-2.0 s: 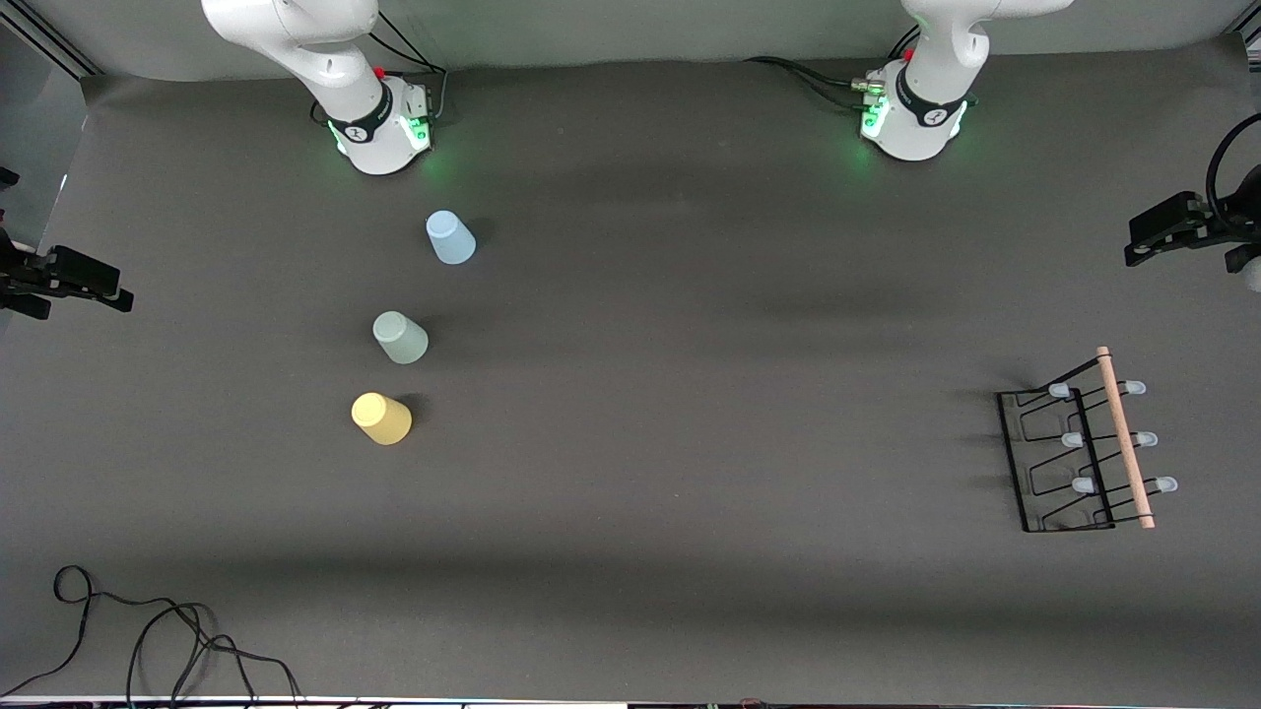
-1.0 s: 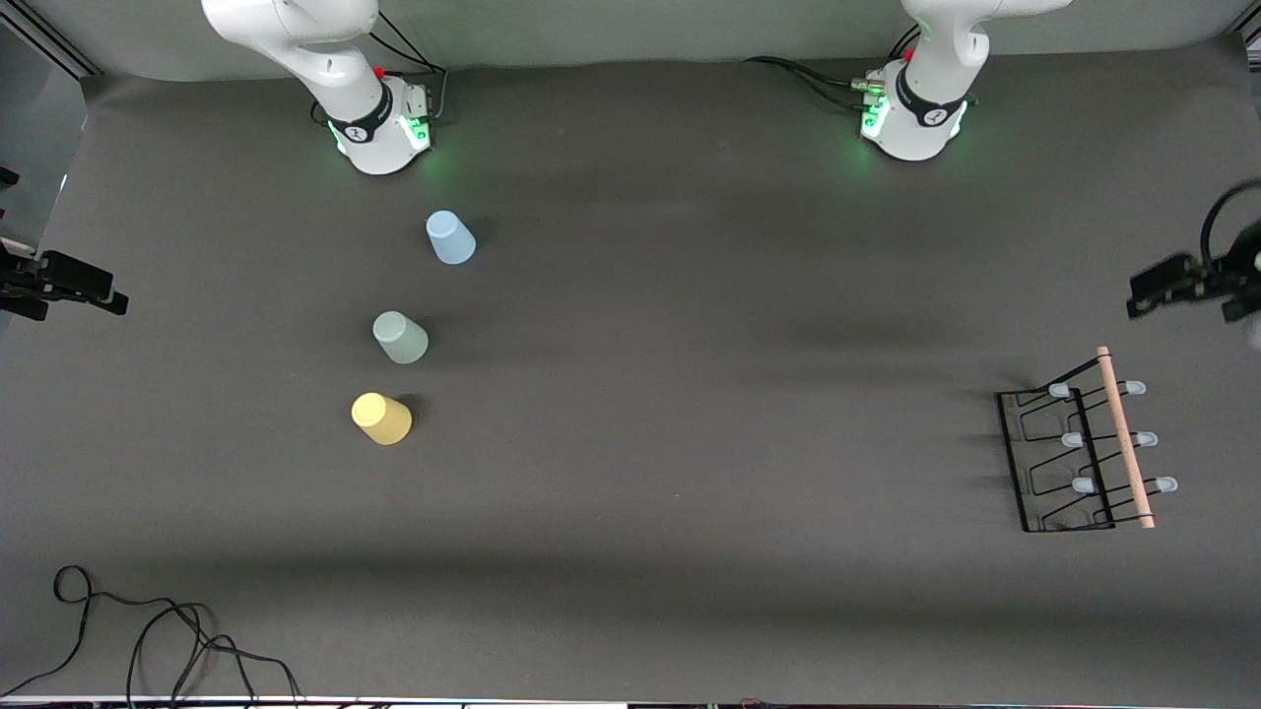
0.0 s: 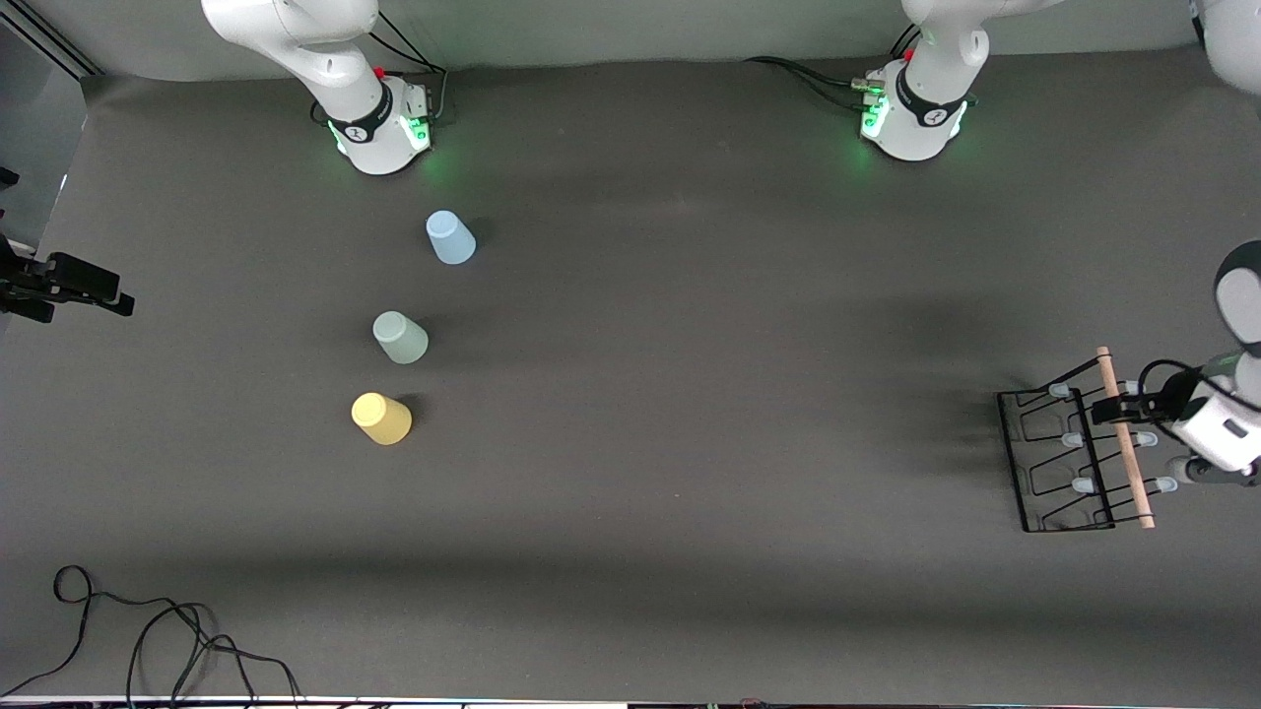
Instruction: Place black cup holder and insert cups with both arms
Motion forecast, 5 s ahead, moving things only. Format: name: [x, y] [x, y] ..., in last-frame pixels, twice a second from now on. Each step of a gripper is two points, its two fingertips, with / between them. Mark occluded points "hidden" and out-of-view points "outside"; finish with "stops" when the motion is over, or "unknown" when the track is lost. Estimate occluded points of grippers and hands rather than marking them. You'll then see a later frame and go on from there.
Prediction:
black wire cup holder with wooden handle: [1082, 447] [1077, 449] [1049, 440] [868, 406] [731, 357] [626, 325] [605, 325] stops
robot's left gripper: [1096, 417]/[1149, 416] [1100, 428]/[1111, 428] [1102, 416]/[1114, 416] [890, 381]/[902, 380] [705, 307]/[716, 307] [613, 284]/[623, 283] [595, 290]/[604, 290] [573, 294]/[613, 293] [659, 305]/[729, 299] [880, 351]/[958, 343] [995, 344]/[1077, 341]
robot's right gripper: [54, 314]/[129, 309] [53, 314]/[128, 309] [46, 314]/[121, 309] [45, 314]/[120, 309] [46, 314]/[121, 309] [46, 314]/[122, 309] [46, 314]/[121, 309] [46, 314]/[122, 309] [55, 313]/[130, 307] [162, 323]/[233, 319] [272, 335]/[332, 331]

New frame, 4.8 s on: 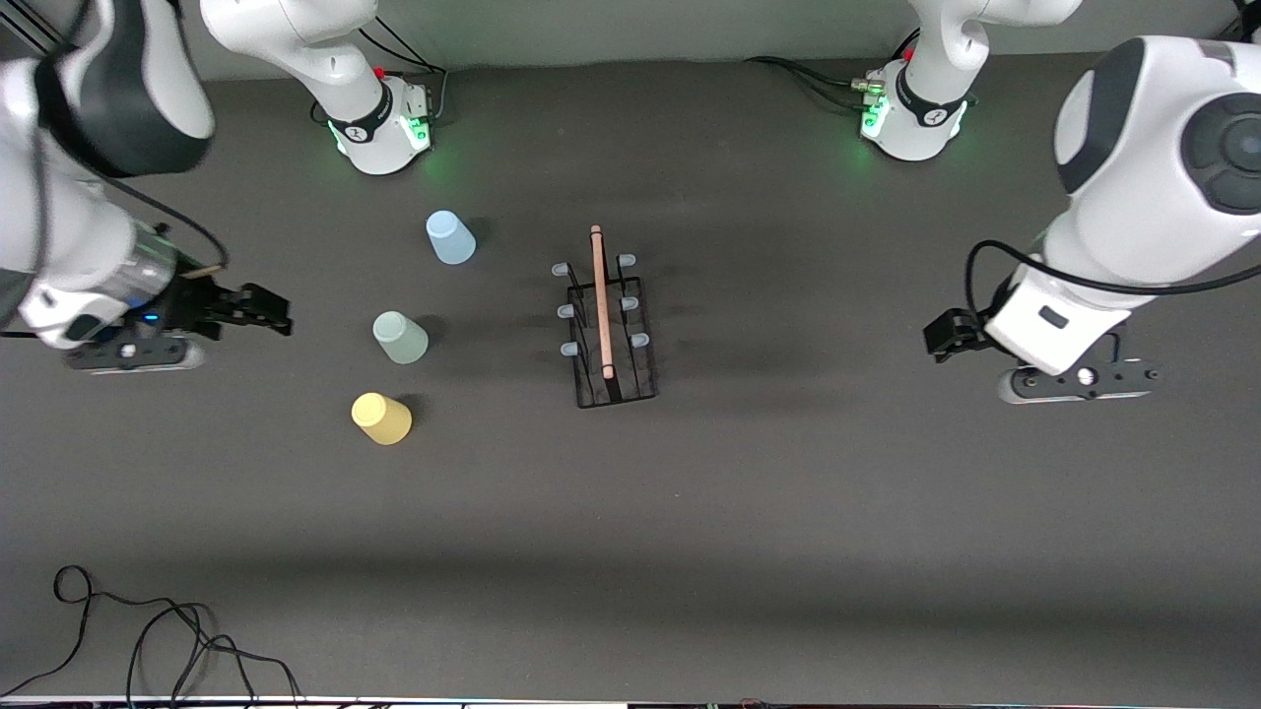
pale green cup: [400, 337] [400, 337] [400, 337] [400, 337] [408, 330] [427, 313] [472, 297] [517, 282] [561, 268] [570, 281] [571, 288]
robot's left gripper: [943, 354]/[1022, 348] [1069, 321]/[1153, 319] [1071, 300]/[1153, 298] [1069, 290]/[1151, 294] stops
robot's right gripper: [224, 333]/[289, 329] [321, 334]/[376, 331] [368, 347]/[418, 345] [367, 338]/[416, 337] [375, 332]/[408, 331] [383, 308]/[419, 311] [474, 276]/[513, 284] [530, 241]/[568, 248] [542, 254]/[579, 262] [539, 262]/[589, 274] [478, 282]/[536, 293]

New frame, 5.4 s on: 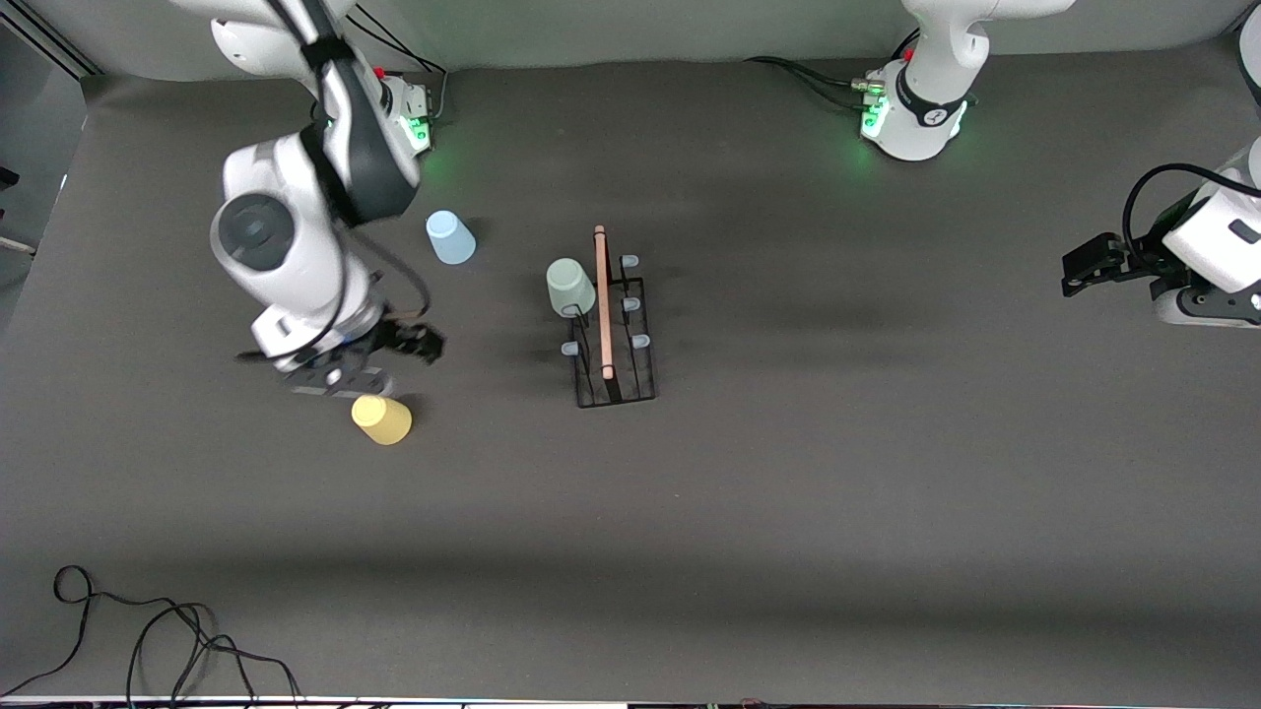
yellow cup: [382, 418] [382, 418] [382, 418] [382, 418] [382, 418] [388, 419] [447, 386] [532, 355] [559, 349] [570, 351] [581, 358]
robot's right gripper: [371, 350]/[432, 356] [338, 409]/[395, 413] [334, 425]/[388, 425] [346, 411]/[395, 410] [355, 410]/[398, 408] [365, 410]/[400, 409] [427, 373]/[463, 379] [521, 333]/[558, 344] [541, 331]/[578, 343] [551, 335]/[588, 346] [539, 339]/[591, 355]

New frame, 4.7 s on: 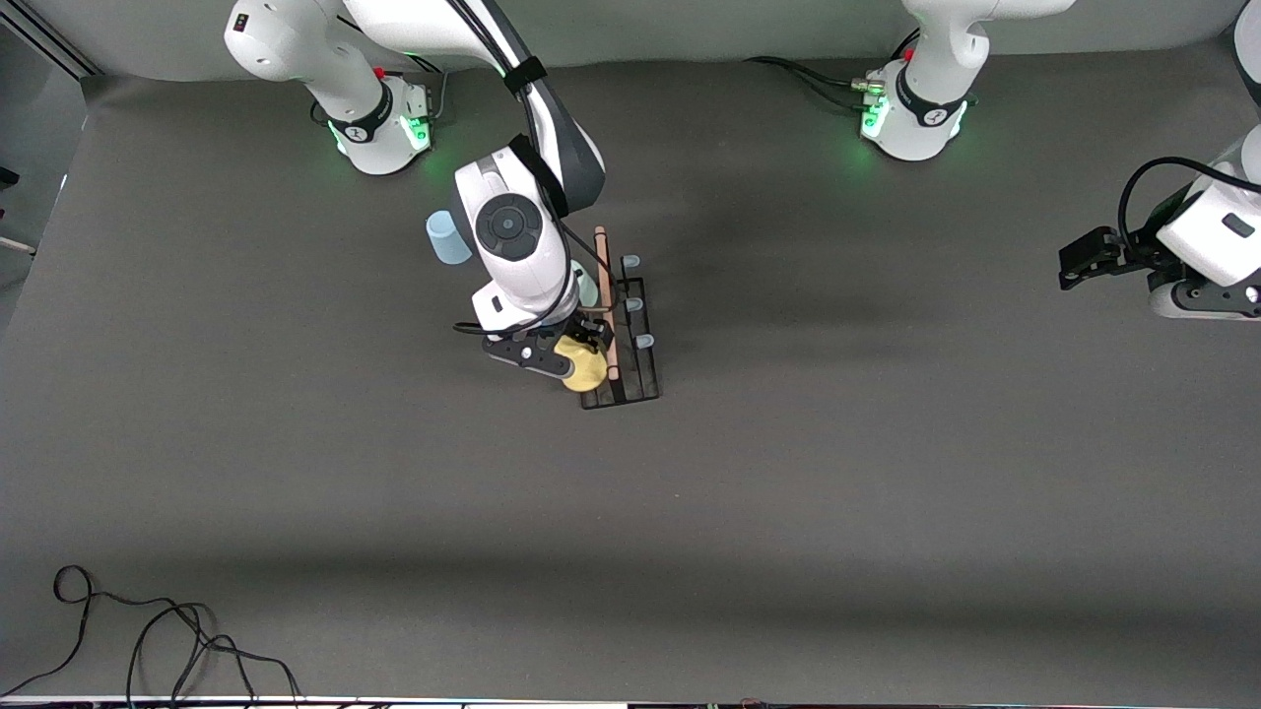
robot's right gripper: [547, 334]/[593, 348] [506, 344]/[561, 359] [324, 339]/[391, 342] [142, 304]/[216, 303] [126, 296]/[201, 296] [131, 311]/[208, 310] [98, 304]/[178, 294] stops

